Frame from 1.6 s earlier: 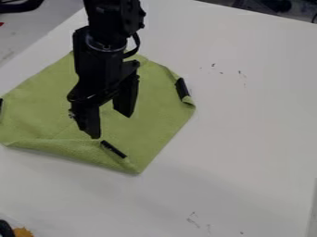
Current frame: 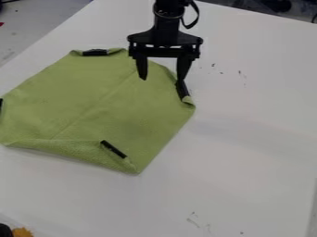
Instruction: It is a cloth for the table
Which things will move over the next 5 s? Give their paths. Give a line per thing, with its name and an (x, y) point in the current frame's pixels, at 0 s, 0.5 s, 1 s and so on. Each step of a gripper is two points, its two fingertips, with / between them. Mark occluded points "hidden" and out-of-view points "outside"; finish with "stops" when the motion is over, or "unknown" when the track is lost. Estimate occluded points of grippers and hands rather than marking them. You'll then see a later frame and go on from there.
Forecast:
green cloth: (98, 109) (98, 109) (98, 109) (100, 109) (102, 108) (97, 108) (91, 111) (84, 114) (81, 116) stops
black robot gripper: (144, 80)/(180, 81) (156, 85)/(190, 86) (167, 91)/(201, 92) (175, 91)/(198, 92) (185, 93)/(190, 93) (167, 88)/(172, 88) (129, 99)/(137, 96) (91, 109)/(102, 104) (56, 111)/(80, 101) (48, 104)/(86, 94) (51, 102)/(91, 98)

